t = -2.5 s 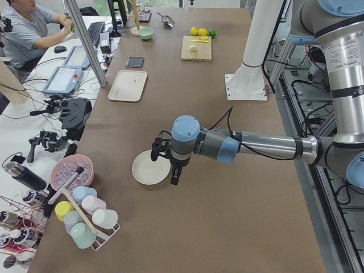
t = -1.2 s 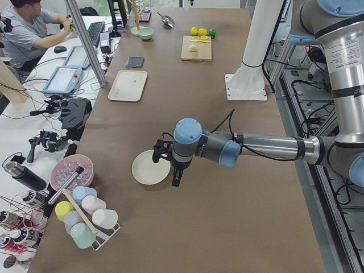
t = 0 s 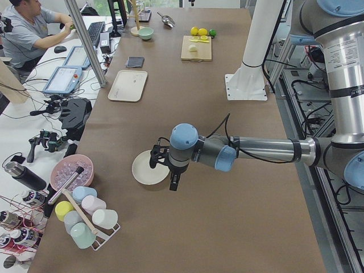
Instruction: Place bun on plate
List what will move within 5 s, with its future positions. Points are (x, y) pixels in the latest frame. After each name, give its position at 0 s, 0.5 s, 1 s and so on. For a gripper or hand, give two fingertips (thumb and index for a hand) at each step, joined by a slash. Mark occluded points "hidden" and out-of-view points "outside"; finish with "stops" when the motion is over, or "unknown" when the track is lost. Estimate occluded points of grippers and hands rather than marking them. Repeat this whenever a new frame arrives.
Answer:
round cream plate: (151, 167) (151, 167) (151, 167) (151, 167) (152, 167) (153, 167) (155, 146) (157, 118) (161, 95) (169, 86) (172, 84)
hand on the left: (70, 23)/(73, 25) (70, 23)/(74, 25) (71, 23)/(74, 25) (71, 24)/(74, 26) (71, 25)/(75, 27) (72, 25)/(75, 28) (69, 23)/(73, 25) (66, 19)/(70, 21) (63, 16)/(68, 19) stops
robot's left gripper: (172, 187)/(176, 168) (153, 191)/(156, 172) (148, 189)/(151, 172) (150, 188)/(153, 173) (152, 190)/(154, 177) (154, 187)/(154, 184) (150, 169)/(150, 168) (155, 131)/(154, 130) (167, 104)/(166, 104) (175, 94)/(175, 94) (178, 91)/(177, 91)
robot's right gripper: (193, 6)/(190, 2) (194, 7)/(191, 4) (194, 7)/(191, 4) (194, 8)/(191, 4) (194, 8)/(191, 5) (193, 8)/(190, 5) (191, 8)/(188, 5) (189, 10)/(185, 7) (188, 21)/(185, 19) (187, 36)/(185, 32) (191, 44)/(188, 40)

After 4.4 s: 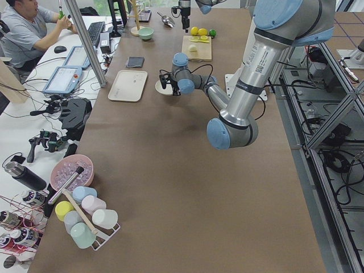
pale bun: (193, 48) (193, 48) (193, 48) (193, 48) (190, 47) (186, 46) (182, 60) (179, 74) (177, 81) stops
hand on the right: (72, 25)/(75, 30) (72, 25)/(75, 29) (72, 24)/(75, 29) (72, 23)/(75, 28) (57, 16)/(57, 17) (37, 6)/(31, 2) (38, 5)/(32, 2) (38, 4)/(34, 1) (38, 5)/(33, 2) (36, 7)/(32, 3) (36, 8)/(33, 3)
robot's left gripper: (174, 96)/(174, 95) (177, 92)/(177, 91) (178, 91)/(178, 90) (179, 94)/(177, 87) (179, 94)/(176, 86) (175, 95)/(173, 87) (165, 115)/(164, 106) (162, 132)/(163, 122) stops
robot's right gripper: (187, 33)/(184, 30) (190, 43)/(187, 39) (195, 49)/(192, 45) (195, 50)/(193, 47) (194, 50)/(193, 48) (187, 52)/(186, 51) (176, 64)/(176, 62) (175, 79)/(175, 77) (177, 84)/(177, 82) (177, 85)/(177, 81) (175, 82)/(174, 76)

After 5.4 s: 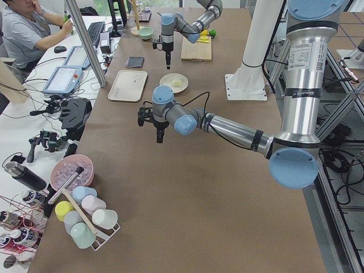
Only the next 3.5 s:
hand on the right: (36, 9)/(34, 3) (36, 9)/(33, 3) (36, 8)/(33, 3) (37, 8)/(33, 3) (37, 8)/(33, 2) (38, 7)/(33, 2) (49, 6)/(47, 1) (59, 5)/(60, 1)
robot's left gripper: (159, 142)/(161, 129) (153, 173)/(156, 158) (170, 210)/(173, 190) (177, 217)/(179, 195) (174, 214)/(177, 192) (173, 211)/(176, 190) (173, 209)/(176, 188) (173, 207)/(176, 186)
robot's right gripper: (168, 69)/(168, 64) (171, 38)/(169, 33) (177, 17)/(174, 12) (182, 12)/(178, 7) (184, 12)/(181, 7) stops

